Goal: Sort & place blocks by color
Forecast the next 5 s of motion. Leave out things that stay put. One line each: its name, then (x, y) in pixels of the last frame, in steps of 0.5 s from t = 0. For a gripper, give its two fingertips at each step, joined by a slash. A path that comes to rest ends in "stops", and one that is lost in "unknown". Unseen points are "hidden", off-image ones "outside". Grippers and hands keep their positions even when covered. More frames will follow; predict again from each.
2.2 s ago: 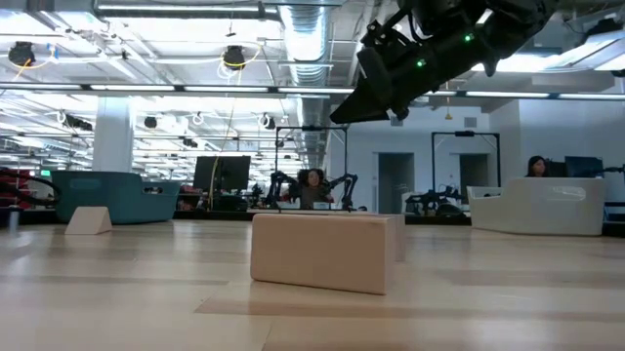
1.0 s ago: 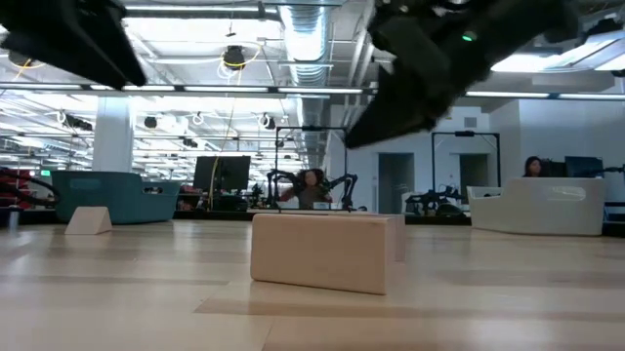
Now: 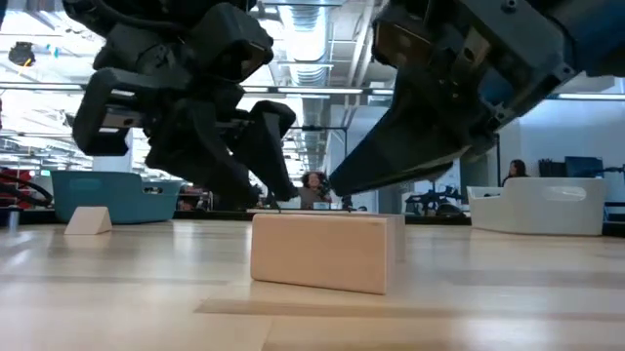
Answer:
peach arch block: (363, 238) hidden (359, 224) hidden hidden hidden (392, 225) stops
teal cylinder block: hidden (244, 241) (234, 243) (241, 241) (258, 239) (258, 239) (258, 239) (258, 239) (258, 239) hidden hidden
robot's left gripper: (287, 196)/(257, 203) (298, 188)/(274, 191) (253, 221)/(230, 229) (232, 231)/(208, 238) (262, 214)/(257, 221) (246, 196)/(245, 204) (216, 128)/(219, 135) (202, 139)/(205, 149) (201, 142)/(204, 152) (174, 181)/(175, 194) (188, 186)/(189, 197)
robot's right gripper: (332, 182)/(335, 189) (352, 248)/(352, 246) (293, 221)/(296, 219) (296, 233)/(292, 227) (288, 232)/(289, 224) (303, 202)/(313, 193) (280, 147)/(296, 157) (262, 201)/(270, 205) (233, 255)/(242, 245) (261, 278)/(262, 266) (273, 249)/(272, 242)

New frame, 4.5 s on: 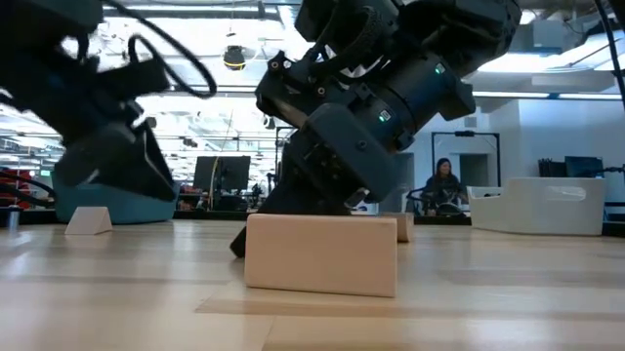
robot's left gripper: (174, 181)/(175, 194) (188, 186)/(189, 197) (250, 122)/(245, 112) (278, 125)/(277, 106) (339, 157)/(339, 133) (357, 129)/(356, 98) (359, 139)/(360, 110) (361, 122)/(359, 90) (361, 114)/(364, 86) (362, 107)/(362, 100) (251, 180)/(253, 179)
robot's right gripper: (261, 278)/(262, 266) (273, 249)/(272, 242) (312, 158)/(314, 153) (313, 119)/(318, 108) (316, 115)/(320, 103) (316, 116)/(319, 102) (331, 123)/(333, 104) (339, 124)/(339, 102) (332, 112)/(332, 90) (330, 114)/(330, 90) (302, 110)/(311, 95)

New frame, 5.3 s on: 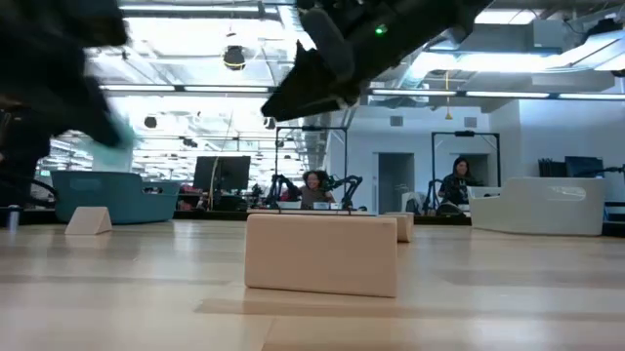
peach triangular block: (89, 221) (89, 221) (89, 221) (89, 221) (90, 221) (91, 221) (115, 222) (162, 223) (213, 226) (223, 227) (223, 227)
robot's left gripper: (136, 151)/(136, 148) outside outside outside (15, 88)/(3, 78) (102, 74)/(106, 70) (104, 77)/(109, 74) (101, 80)/(106, 77) (102, 80)/(107, 75) (112, 83)/(117, 78) (146, 86)/(156, 85)
robot's right gripper: (262, 110)/(276, 115) (153, 90)/(176, 111) (108, 89)/(137, 105) (121, 90)/(148, 108) (120, 141)/(147, 153) (66, 187)/(95, 187) (102, 232)/(126, 227) (173, 268)/(181, 259) (212, 205)/(214, 198) (267, 257)/(272, 244) (305, 179)/(321, 180)

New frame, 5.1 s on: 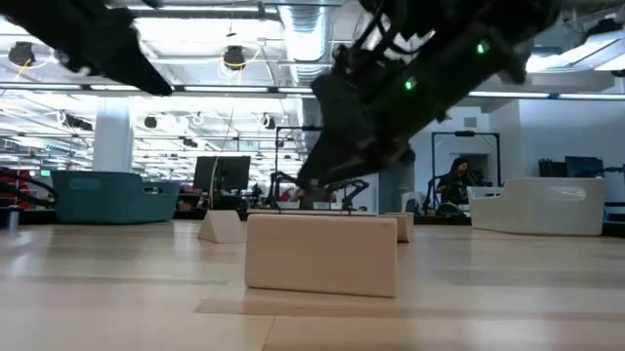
peach triangular block: (223, 227) (217, 226) (217, 224) (229, 221) (240, 218) (304, 158) (291, 128) (279, 111) (333, 114) (387, 118) (441, 121)
robot's left gripper: (159, 90)/(169, 91) (213, 111)/(217, 118) (213, 116)/(216, 122) (213, 116)/(217, 122) (179, 146)/(186, 145) (222, 124)/(230, 98) (253, 133)/(260, 99) (259, 124)/(263, 90) (260, 113)/(262, 77) (260, 111)/(262, 80) (267, 109)/(268, 87)
robot's right gripper: (298, 175)/(319, 180) (226, 194)/(262, 198) (202, 236)/(249, 235) (195, 241)/(231, 239) (226, 228)/(241, 225) (294, 165)/(300, 158) (284, 137)/(291, 126) (274, 123)/(281, 110) (263, 102)/(271, 89) (303, 122)/(310, 108) (431, 130)/(438, 127)

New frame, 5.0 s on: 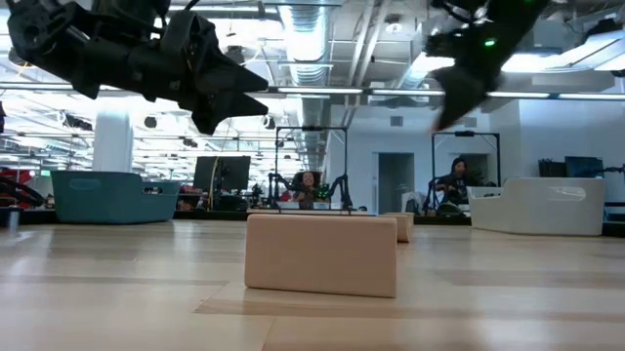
peach rectangular block: (321, 254) (321, 254) (321, 254) (321, 254) (321, 254) (321, 254) (316, 254) (294, 253) (282, 236) (286, 175) (290, 115)
robot's left gripper: (267, 109)/(268, 87) (268, 111)/(268, 94) (266, 119)/(265, 104) (266, 119)/(263, 104) (268, 91)/(256, 65) (252, 25)/outside (241, 49)/(225, 15) (247, 64)/(233, 34) (236, 78)/(209, 43) (251, 107)/(226, 80) (299, 117)/(292, 119)
robot's right gripper: (431, 130)/(438, 127) (505, 173)/(517, 168) (510, 216)/(523, 204) (486, 185)/(501, 177) (446, 124)/(453, 130) (378, 127)/(373, 141) (340, 220)/(328, 218) (349, 268)/(341, 252) (315, 251)/(316, 245) (319, 134)/(326, 134) (321, 123)/(328, 120)

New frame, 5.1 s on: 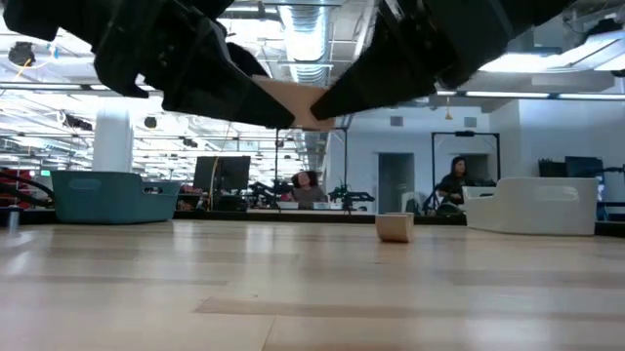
peach rectangular block: (291, 102) (297, 100) (304, 98) (348, 101) hidden hidden hidden hidden hidden hidden hidden
peach arch block: (394, 227) (394, 227) (394, 227) (394, 227) (394, 227) (394, 227) (395, 227) (395, 227) (395, 227) (387, 226) (432, 171)
robot's left gripper: (298, 120)/(291, 124) (303, 119)/(300, 119) (308, 113)/(305, 113) (304, 114)/(302, 115) (281, 139)/(281, 151) (284, 141)/(284, 154) (281, 142)/(282, 156) (281, 142)/(283, 155) (283, 144)/(284, 158) stops
robot's right gripper: (315, 114)/(323, 113) (312, 110)/(321, 110) (305, 102)/(319, 99) (328, 106)/(333, 103) (481, 143)/(490, 138) (495, 201)/(509, 196) (472, 190)/(491, 183) (418, 157)/(427, 164) (392, 213)/(402, 222) (386, 225)/(389, 227) (428, 166)/(431, 166)

